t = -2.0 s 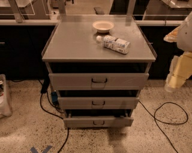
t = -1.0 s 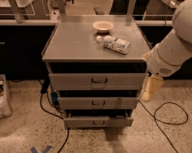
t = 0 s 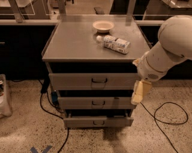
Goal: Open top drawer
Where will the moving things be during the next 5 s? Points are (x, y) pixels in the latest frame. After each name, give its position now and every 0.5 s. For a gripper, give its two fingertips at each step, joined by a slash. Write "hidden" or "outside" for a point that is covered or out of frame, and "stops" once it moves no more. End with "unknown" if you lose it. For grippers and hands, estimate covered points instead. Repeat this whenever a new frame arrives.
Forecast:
robot gripper with yellow fingers: (133, 63)/(134, 103) (126, 68)/(127, 106) (119, 69)/(119, 105) (112, 71)/(112, 105) (108, 74)/(107, 106) (108, 73)/(107, 105) (107, 71)/(106, 102) (106, 71)/(105, 101) (105, 72)/(104, 101) stops

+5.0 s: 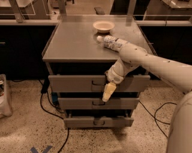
grey top drawer: (99, 79) (99, 82) (99, 84) (99, 86) (99, 86) (100, 87) (100, 89) (100, 89) (100, 91) (100, 94) (100, 94)
robot gripper with yellow fingers: (105, 73)/(105, 100) (108, 76)/(107, 101) (110, 79)/(109, 102) (111, 81)/(111, 103) (111, 82)/(112, 104) (112, 85)/(114, 105) (113, 87)/(116, 105) (113, 88)/(116, 108) (112, 93)/(117, 109) (115, 96)/(119, 115) (112, 95)/(116, 113)

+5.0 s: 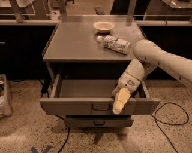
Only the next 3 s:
grey top drawer: (100, 94) (100, 94) (100, 96) (100, 99) (100, 100) (100, 101) (100, 104)
robot gripper with yellow fingers: (112, 95)/(116, 113) (111, 96)/(115, 114) (112, 100)/(115, 117) (113, 106)/(117, 121) (113, 108)/(118, 123) (112, 109)/(117, 123) (113, 114)/(118, 127)

